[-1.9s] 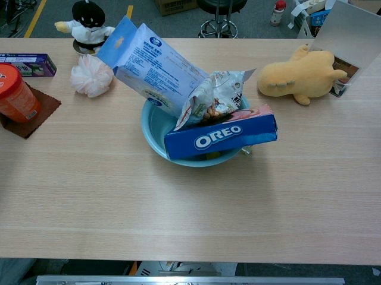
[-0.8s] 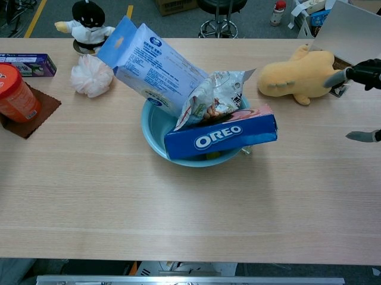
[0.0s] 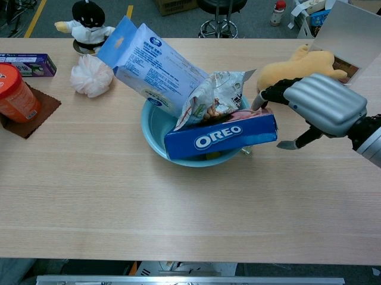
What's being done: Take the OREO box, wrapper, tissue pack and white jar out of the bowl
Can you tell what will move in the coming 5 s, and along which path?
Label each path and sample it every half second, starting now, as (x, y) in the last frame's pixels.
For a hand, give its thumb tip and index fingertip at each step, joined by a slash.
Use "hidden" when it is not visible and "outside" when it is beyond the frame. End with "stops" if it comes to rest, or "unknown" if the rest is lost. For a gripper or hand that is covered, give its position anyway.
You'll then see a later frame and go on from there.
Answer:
blue and pink OREO box: (221, 134) (218, 132) (253, 117) (295, 71) (338, 60) (349, 82) (338, 91) (325, 98) (317, 109) (310, 133) (309, 139)
crumpled snack wrapper: (214, 98) (214, 97) (221, 96) (227, 87) (241, 95) (250, 101) stops
light blue tissue pack: (156, 70) (156, 70) (160, 77) (165, 82) stops
five-fingered robot hand: (277, 145)/(253, 109) (265, 138)/(249, 112) (292, 115)/(277, 85) (340, 71)/(333, 35) outside outside (358, 92)/(352, 62) (347, 102)/(339, 71) (351, 120)/(333, 66) (341, 126)/(313, 62) (301, 117)/(263, 57)

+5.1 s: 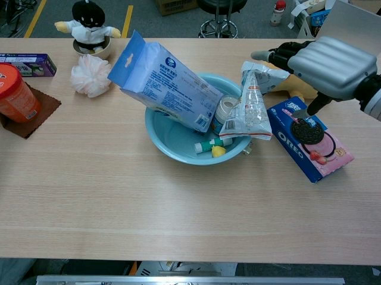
crumpled snack wrapper: (252, 102) (252, 103) (258, 107) (296, 102) (325, 102) (314, 109) stops
five-fingered robot hand: (292, 115)/(251, 55) (271, 115)/(234, 69) (269, 110)/(253, 90) (304, 99)/(298, 80) (339, 97)/(329, 71) (319, 97)/(285, 41) (266, 92)/(230, 27) (229, 89)/(192, 29) (196, 92)/(159, 37) (174, 90)/(133, 33) (169, 90)/(132, 40)

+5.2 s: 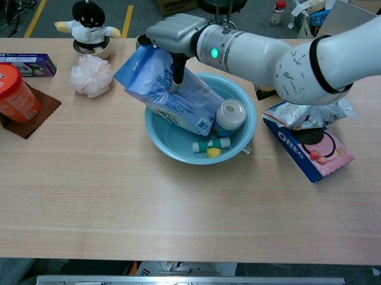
light blue tissue pack: (170, 88) (175, 82) (189, 42) (262, 6) (232, 28) (219, 38) (207, 42) (199, 43) stops
small yellow toy: (214, 153) (207, 153) stops
five-fingered robot hand: (170, 91)/(138, 49) (174, 80)/(149, 40) (204, 26)/(185, 0) outside (244, 16)/(221, 0) (226, 27)/(201, 0) (221, 32)/(190, 0) (232, 72)/(202, 37) (241, 112)/(211, 84) (236, 121)/(205, 95) (234, 125)/(202, 99)

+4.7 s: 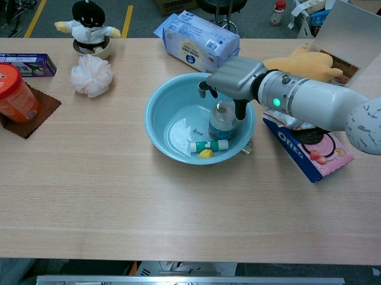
white jar with blue label: (224, 121) (224, 121) (222, 120) (217, 116) (223, 81) (253, 54) (269, 69) (265, 89) (252, 96) (248, 102) (250, 99)
light blue plastic bowl: (199, 119) (199, 119) (199, 119) (199, 119) (199, 119) (199, 119) (199, 119) (199, 119) (192, 122) (187, 124) (186, 124)
green and white glue stick: (209, 146) (209, 146) (209, 146) (209, 146) (209, 146) (209, 146) (209, 146) (209, 146) (203, 148) (199, 150) (198, 151)
small yellow toy: (206, 154) (206, 154) (206, 154) (206, 154) (206, 154) (206, 154) (206, 154) (206, 154) (201, 157) (198, 159) (197, 159)
five-fingered robot hand: (234, 123)/(202, 97) (234, 126)/(202, 101) (231, 129)/(202, 105) (225, 126)/(201, 104) (231, 93)/(209, 68) (261, 67)/(241, 40) (277, 81)/(259, 57) (273, 100)/(254, 77) (258, 109)/(241, 86) (254, 115)/(237, 92) (260, 111)/(235, 77)

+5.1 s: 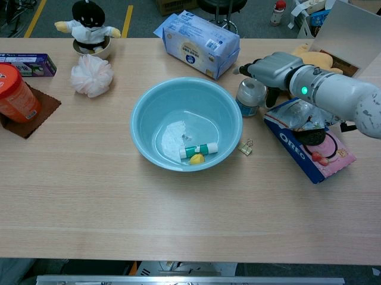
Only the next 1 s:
five-fingered robot hand: (262, 109)/(234, 72) (298, 59)/(279, 21) outside

